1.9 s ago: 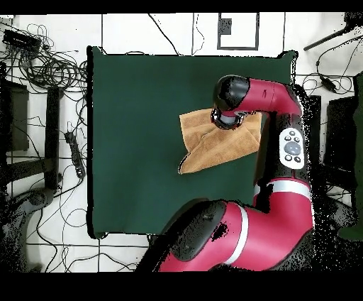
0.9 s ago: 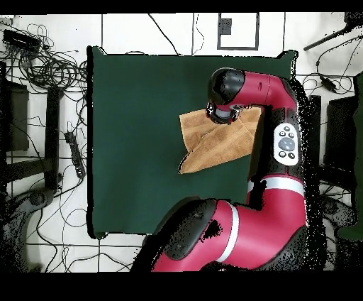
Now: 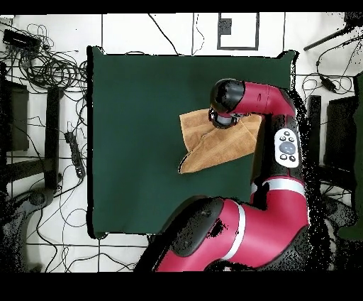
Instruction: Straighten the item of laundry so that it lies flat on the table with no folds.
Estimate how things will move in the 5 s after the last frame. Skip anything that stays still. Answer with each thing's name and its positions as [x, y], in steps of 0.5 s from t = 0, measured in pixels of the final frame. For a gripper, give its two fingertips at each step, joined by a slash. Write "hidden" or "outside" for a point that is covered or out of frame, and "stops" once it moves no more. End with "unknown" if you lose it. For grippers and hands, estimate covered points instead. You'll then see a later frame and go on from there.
gripper: [218, 122]/[228, 124] [218, 122]/[228, 124] [223, 123]/[223, 123] [223, 123]/[223, 123] [223, 123]/[223, 123] [224, 125]/[224, 125] stops

